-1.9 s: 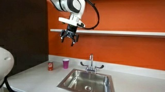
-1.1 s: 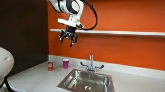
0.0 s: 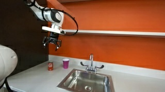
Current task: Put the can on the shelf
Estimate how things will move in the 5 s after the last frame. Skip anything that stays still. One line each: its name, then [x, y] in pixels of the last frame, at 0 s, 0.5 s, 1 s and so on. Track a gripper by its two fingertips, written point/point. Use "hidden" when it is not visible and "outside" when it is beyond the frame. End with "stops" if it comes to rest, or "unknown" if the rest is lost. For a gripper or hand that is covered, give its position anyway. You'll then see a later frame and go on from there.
gripper: [56, 51]/[46, 49] [57, 54]/[48, 53] [58, 58]/[49, 57] [56, 62]/[47, 61] [54, 64]/[45, 63] [55, 65]/[47, 65] [57, 67]/[49, 67] [56, 67]/[48, 67] [53, 67]/[45, 67] [53, 66]/[45, 66] [52, 66]/[45, 65]

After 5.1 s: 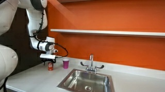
red soda can: [51, 66] [51, 66] [51, 66] [51, 66] [51, 66] [51, 66] [52, 66] [53, 65] [54, 65] [56, 64] [56, 63]
gripper: [53, 65]/[45, 65] [53, 65]/[45, 65] [53, 65]/[45, 65] [54, 65]/[46, 65] [54, 65]/[46, 65] [55, 65]/[47, 64] [54, 65]/[49, 65] [56, 65]/[51, 65] [57, 64]/[52, 64] [59, 63]/[54, 63] [60, 62]/[55, 62]

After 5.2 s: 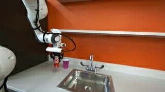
red soda can: [56, 62] [56, 59] [55, 53] [54, 46] [55, 37] [56, 28] [58, 22] [60, 20] [62, 20] [64, 21] [66, 22]
gripper: [60, 62]/[54, 62] [60, 58]/[54, 58] [59, 53]/[52, 53] [58, 46]/[52, 46] [59, 37]/[53, 36] [60, 27]/[54, 26] [62, 21]/[56, 21] [63, 19]/[58, 19] [65, 19]/[60, 19] [67, 21]/[63, 21] [69, 22]/[64, 22]

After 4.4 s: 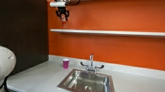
red soda can: [64, 21] [65, 22] [67, 23] [68, 24] [68, 25] [69, 25] [70, 25] stops
gripper: [67, 20]/[62, 20] [69, 22]/[64, 22] [70, 23]/[65, 23] [71, 24]/[66, 24] [71, 25]/[67, 25] [72, 25]/[68, 25] [75, 25]/[69, 26] [76, 26]/[69, 26] [75, 25]/[69, 25] [74, 24]/[68, 24] [73, 23]/[66, 24]

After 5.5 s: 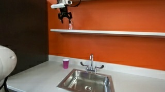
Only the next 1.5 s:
gripper: [70, 23]/[63, 23] [68, 25]/[60, 25] [66, 29]/[58, 29] [65, 35]/[56, 35]

